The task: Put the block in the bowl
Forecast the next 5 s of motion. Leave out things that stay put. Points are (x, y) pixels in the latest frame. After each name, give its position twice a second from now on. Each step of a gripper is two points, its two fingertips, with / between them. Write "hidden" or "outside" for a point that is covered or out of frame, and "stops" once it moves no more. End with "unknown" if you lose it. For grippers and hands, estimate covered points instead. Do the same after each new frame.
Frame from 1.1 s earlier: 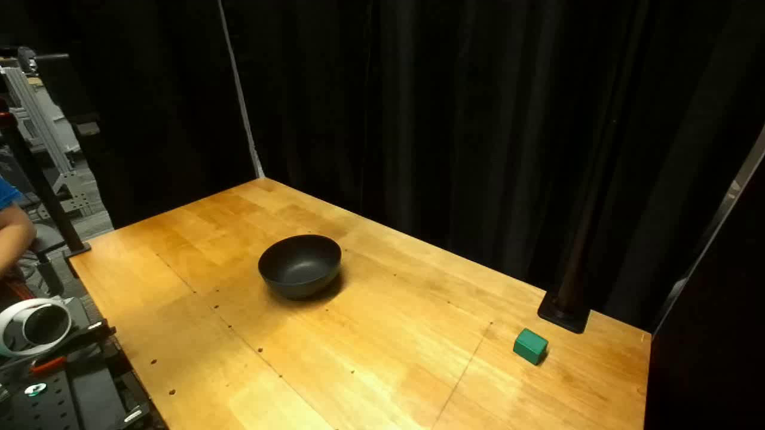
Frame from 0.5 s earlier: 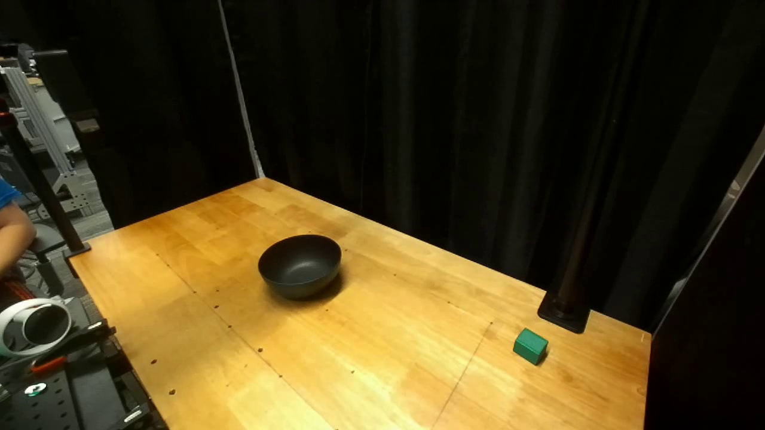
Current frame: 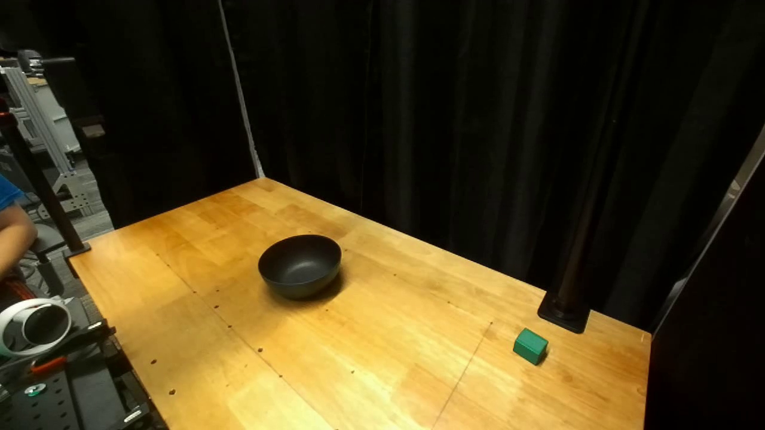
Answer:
gripper: (111, 154)/(103, 143) (207, 182)/(203, 163) (315, 212)/(318, 190) (411, 239)/(421, 213) (484, 256)/(505, 227) (526, 284)/(567, 260) (530, 286)/(572, 263) (499, 319)/(538, 298) (505, 345)/(541, 320) (514, 363)/(538, 345) (529, 346)/(544, 334)

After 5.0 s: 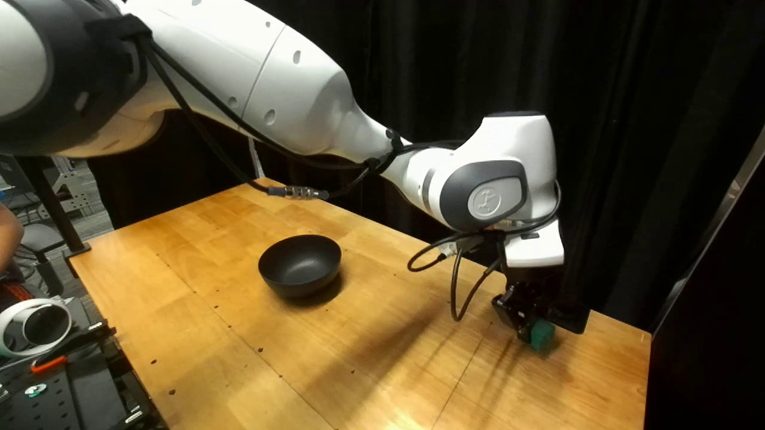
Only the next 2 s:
green block: (538, 334) (482, 268) (392, 245) (309, 235) (288, 256)
gripper: (529, 346)/(544, 334) (473, 277)/(484, 267) (386, 255)/(394, 246) (302, 252)/(307, 242) (275, 246)/(282, 233)

